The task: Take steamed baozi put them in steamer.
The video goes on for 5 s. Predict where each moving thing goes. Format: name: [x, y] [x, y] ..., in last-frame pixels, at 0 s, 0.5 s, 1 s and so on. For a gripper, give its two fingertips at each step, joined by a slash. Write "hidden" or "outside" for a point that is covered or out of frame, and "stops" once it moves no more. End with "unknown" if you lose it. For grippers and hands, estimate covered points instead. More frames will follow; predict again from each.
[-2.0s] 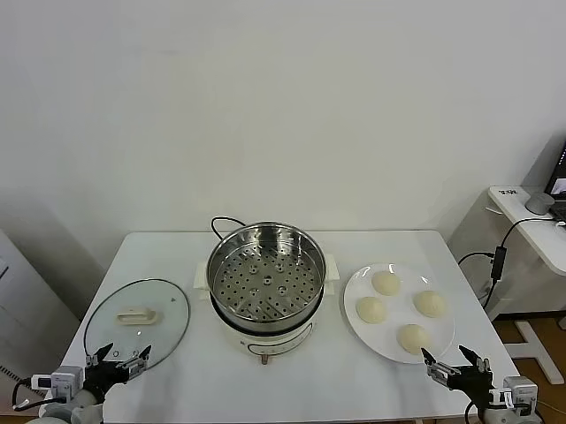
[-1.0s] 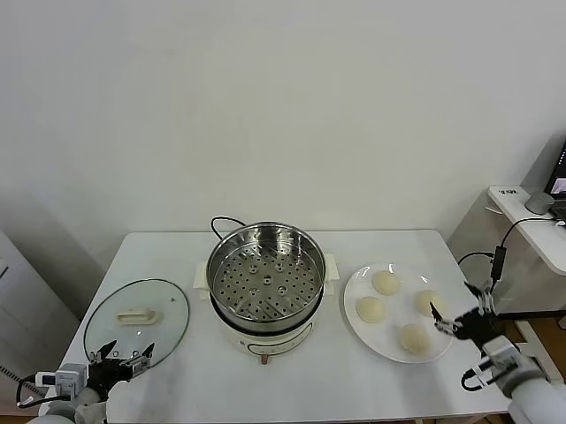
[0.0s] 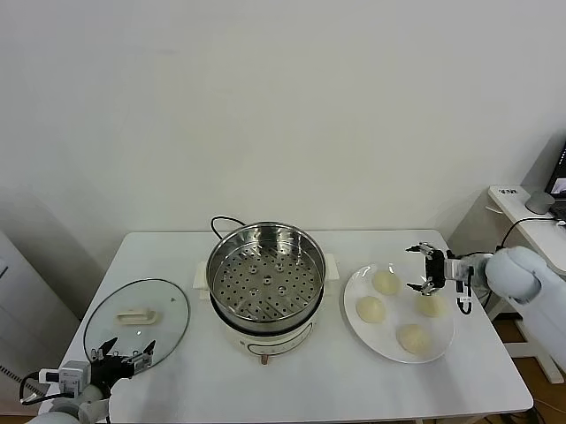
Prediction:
white steamed baozi: [386, 283] [386, 283] [386, 283] [386, 283] [385, 278] [374, 252] [331, 216] [281, 225] [270, 245] [268, 256] [267, 257]
robot's right gripper: [408, 253]/[409, 286] [397, 262]/[405, 292] [388, 265]/[398, 293] [387, 273]/[394, 294] [387, 272]/[393, 287] [367, 228]/[376, 243] [311, 205]/[326, 216] [269, 228]/[287, 233] [266, 249]/[284, 252] [260, 257]/[282, 260] [268, 244]/[300, 252]

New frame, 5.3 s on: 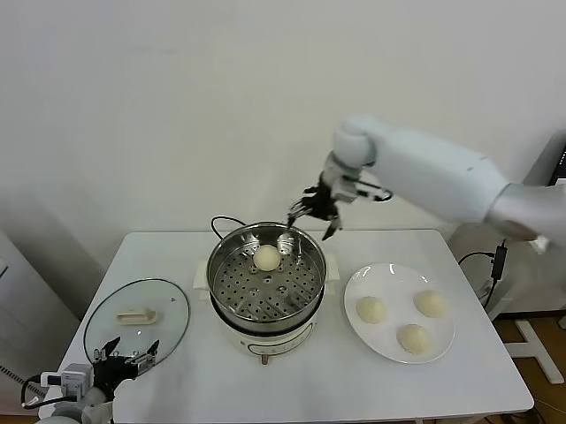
white steamed baozi: [371, 309] [371, 309] [371, 309] [371, 309] [373, 302] [376, 289] [350, 267] [303, 239] [257, 253] [241, 272] [239, 277]
robot's right gripper: [307, 227]/[340, 242] [366, 237]/[388, 265] [375, 269]/[391, 299] [372, 294]/[385, 323] [369, 301]/[378, 323] [376, 292]/[381, 304] [360, 232]/[364, 245] [299, 229]/[301, 243] [255, 255]/[254, 268] [245, 271]/[244, 284] [246, 266]/[244, 292]

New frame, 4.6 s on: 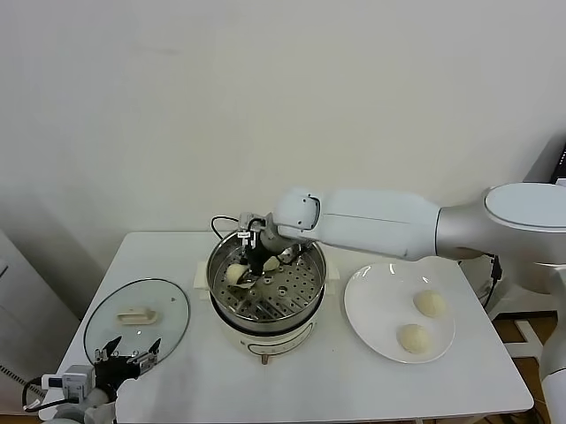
white steamed baozi: [414, 338] [414, 338] [414, 338] [414, 338] [414, 338] [414, 338] [414, 338] [417, 332] [367, 272] [316, 247] [273, 275]
robot's right gripper: [244, 273]/[243, 287] [252, 260]/[250, 290] [333, 243]/[339, 275] [397, 269]/[408, 303] [411, 298]/[426, 331] [413, 317]/[429, 349] [410, 327]/[422, 350] [413, 320]/[421, 334] [370, 244]/[378, 258] [300, 238]/[313, 249] [264, 278]/[282, 282]

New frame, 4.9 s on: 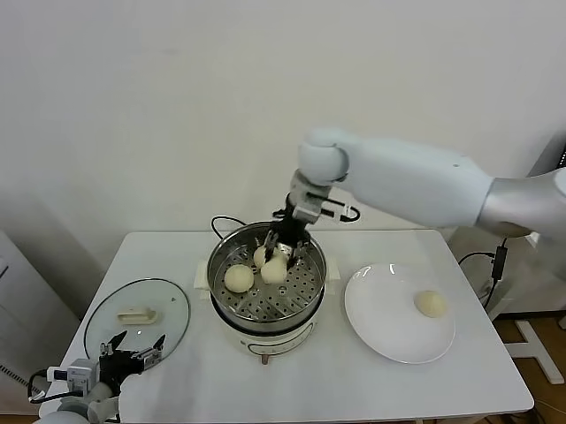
white steamed baozi: [274, 270] [268, 294] [265, 305] stops
white steamed baozi: [430, 303] [430, 303] [430, 303] [430, 303] [430, 303] [430, 303] [430, 303] [430, 303] [430, 303] [431, 299] [410, 274]
robot's right gripper: [267, 272]/[285, 277] [261, 300]/[279, 300] [256, 314]/[282, 311] [259, 277]/[296, 280] [333, 233]/[363, 254] [403, 251]/[426, 279] [424, 274]/[443, 302] [427, 286]/[444, 314] [426, 293]/[439, 315] [431, 298]/[437, 309] [408, 265]/[413, 277]

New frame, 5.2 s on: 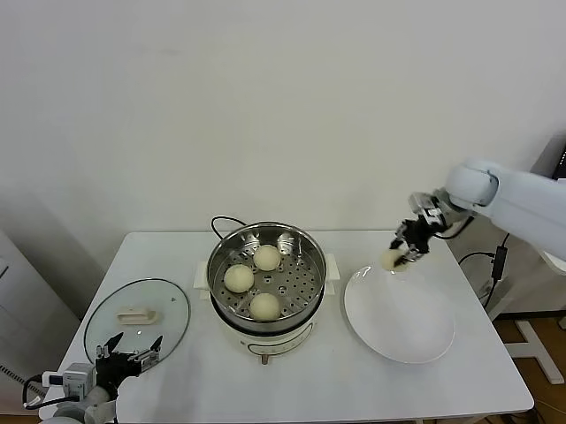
white steamed baozi: [395, 260] [345, 234] [309, 248] [298, 267] [297, 277] stops
robot's left gripper: [122, 337]/[159, 339] [125, 337]/[162, 339] [124, 336]/[161, 338] [123, 337]/[160, 338] [122, 338]/[159, 339] [121, 339]/[158, 340] [122, 332]/[159, 333] [121, 321]/[159, 322] [96, 310]/[135, 318] [96, 302]/[122, 321] [123, 305]/[133, 325]
robot's right gripper: [390, 252]/[394, 264] [341, 229]/[342, 241] [311, 244]/[311, 257] [301, 262]/[302, 274] [300, 267]/[302, 288] [298, 246]/[297, 277] [311, 200]/[297, 227] [366, 174]/[338, 189] [430, 215]/[398, 220] [457, 258]/[423, 257] [463, 274]/[429, 273]

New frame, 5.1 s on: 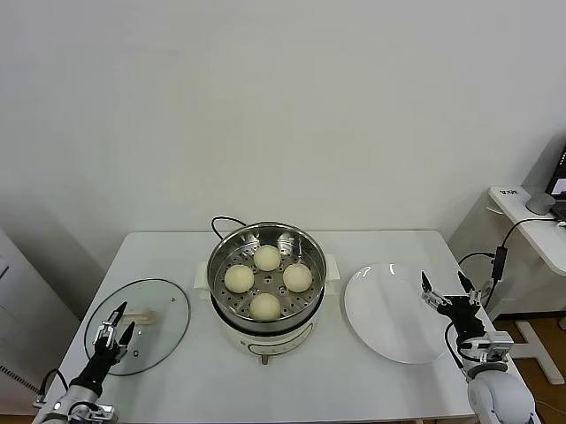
glass lid with cream handle: [137, 327] [137, 327] [135, 325] [127, 311] [127, 285] [156, 276] [185, 268] [213, 263] [240, 262] [257, 265] [267, 271]
robot's left gripper: [124, 305]/[133, 324] [129, 296]/[135, 314] [133, 295]/[136, 306] [126, 290]/[127, 291] [120, 255]/[121, 257] [146, 235]/[147, 236] [179, 236]/[179, 238] [214, 230]/[214, 231] [241, 228]/[241, 229] [259, 235]/[259, 237] [268, 240]/[268, 242]
robot's right gripper: [463, 275]/[429, 274] [465, 281]/[431, 279] [469, 278]/[434, 277] [470, 276]/[435, 275] [473, 272]/[438, 271] [470, 264]/[435, 264] [468, 263]/[433, 263] [464, 263]/[429, 263] [461, 263]/[426, 264] [457, 263]/[423, 264] [456, 264]/[422, 264]

